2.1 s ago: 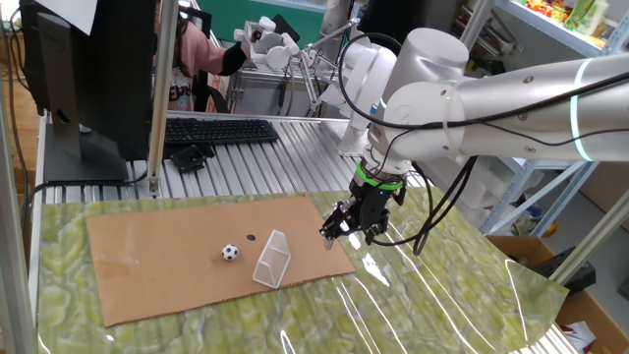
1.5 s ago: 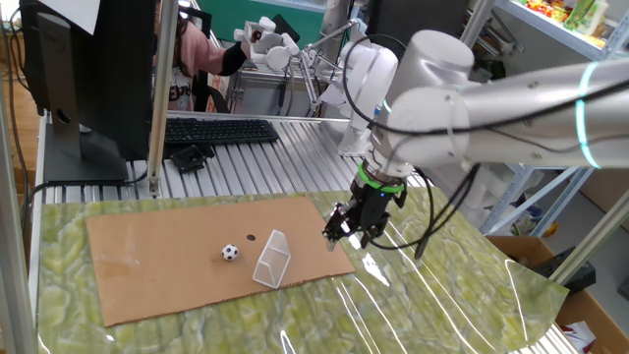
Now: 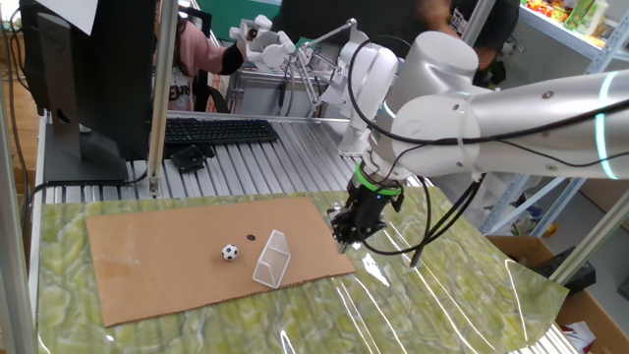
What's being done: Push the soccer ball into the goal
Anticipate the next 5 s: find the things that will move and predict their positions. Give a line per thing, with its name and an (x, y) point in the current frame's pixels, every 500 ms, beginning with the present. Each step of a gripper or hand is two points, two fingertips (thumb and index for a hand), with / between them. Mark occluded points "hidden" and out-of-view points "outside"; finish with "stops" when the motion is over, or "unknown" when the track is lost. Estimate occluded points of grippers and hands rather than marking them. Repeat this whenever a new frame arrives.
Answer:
bystander's hand: (428, 4)/(421, 12) (394, 15)/(381, 20) (384, 18)/(369, 22) (380, 18)/(366, 22) outside outside outside outside outside outside outside
gripper: (337, 253)/(337, 253) (324, 257)/(324, 257) (311, 261)/(311, 261) (301, 266)/(301, 266) (289, 266)/(289, 266) stops

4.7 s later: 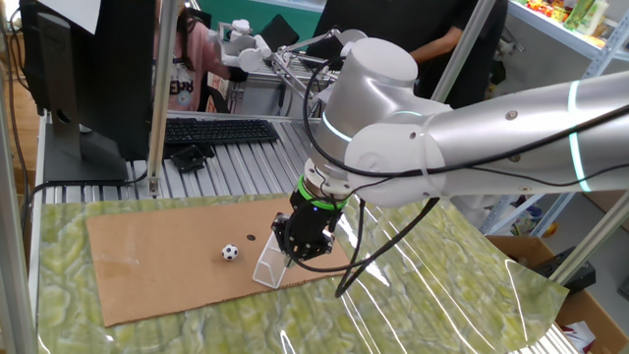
bystander's hand: outside outside outside outside outside outside outside (379, 12)/(363, 25) (389, 8)/(373, 17) (396, 3)/(379, 7) (395, 0)/(378, 4)
gripper: (286, 267)/(286, 267) (285, 266)/(285, 266) (286, 267)/(286, 267) (287, 267)/(287, 267) (285, 267)/(285, 267) (286, 267)/(286, 267) (274, 266)/(274, 266) (257, 268)/(257, 268) (247, 264)/(247, 264) (238, 258)/(238, 258) (227, 248)/(227, 248)

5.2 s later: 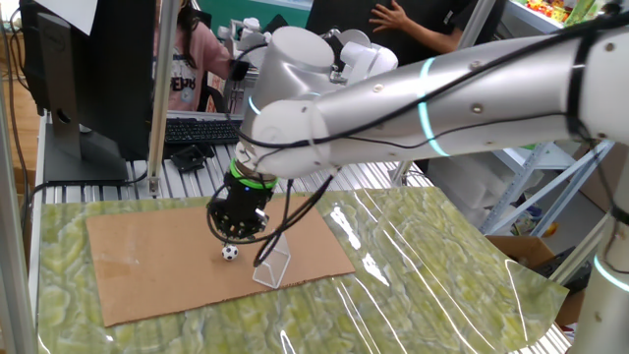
bystander's hand: (393, 0)/(376, 5) (393, 1)/(377, 2) (378, 0)/(361, 0) (387, 0)/(371, 0) (383, 0)/(368, 0) (388, 0)/(372, 0) outside outside (380, 7)/(369, 14) (387, 0)/(371, 3) outside

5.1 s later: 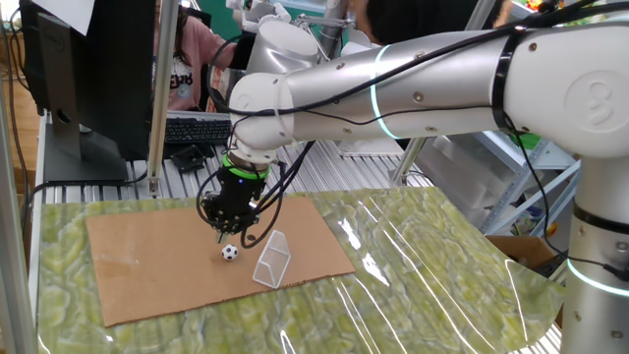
bystander's hand: outside outside (303, 23)/(295, 28) (316, 38)/(309, 51) outside outside outside (285, 42)/(276, 47) outside outside outside
gripper: (219, 244)/(219, 244) (219, 244)/(219, 244) (219, 244)/(219, 244) (216, 245)/(216, 245) (206, 250)/(206, 250) (202, 252)/(202, 252) (206, 251)/(206, 251) (210, 250)/(210, 250) stops

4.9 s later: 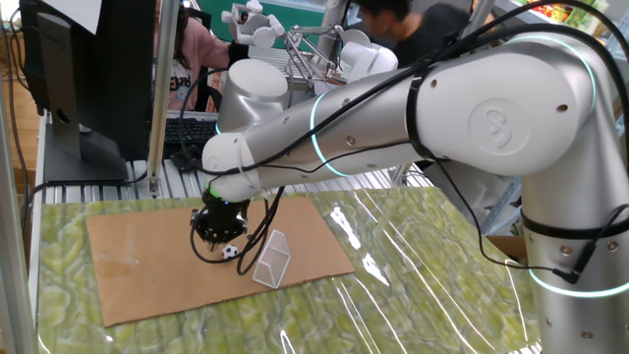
small black and white soccer ball: (230, 253) (230, 253) (231, 252) (235, 252) (249, 254) (263, 261) (273, 271) (269, 275) stops
bystander's hand: outside (294, 64)/(284, 69) (294, 64)/(284, 69) outside outside outside outside (298, 62)/(289, 69) outside outside (270, 49)/(261, 55)
gripper: (212, 252)/(212, 252) (213, 252)/(213, 252) (213, 252)/(213, 252) (220, 251)/(220, 251) (221, 251)/(221, 251) (221, 250)/(221, 250) (221, 250)/(221, 250) (221, 251)/(221, 251) (225, 248)/(225, 248) (237, 241)/(237, 241) (249, 239)/(249, 239)

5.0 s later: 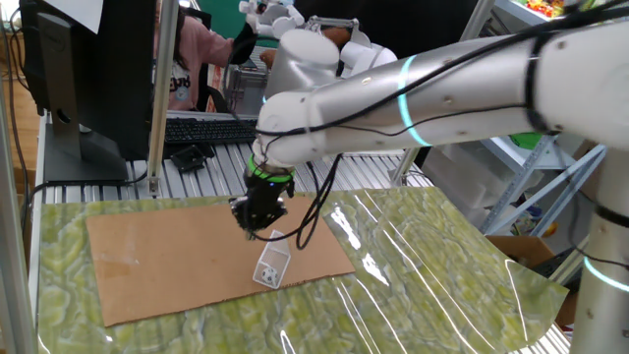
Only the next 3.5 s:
bystander's hand: (270, 49)/(261, 55) (270, 56)/(261, 62) (277, 54)/(269, 63) (296, 47)/(286, 57) (285, 38)/(274, 42) outside outside outside
gripper: (249, 239)/(249, 239) (257, 239)/(257, 239) (281, 241)/(281, 241) (295, 243)/(295, 243) stops

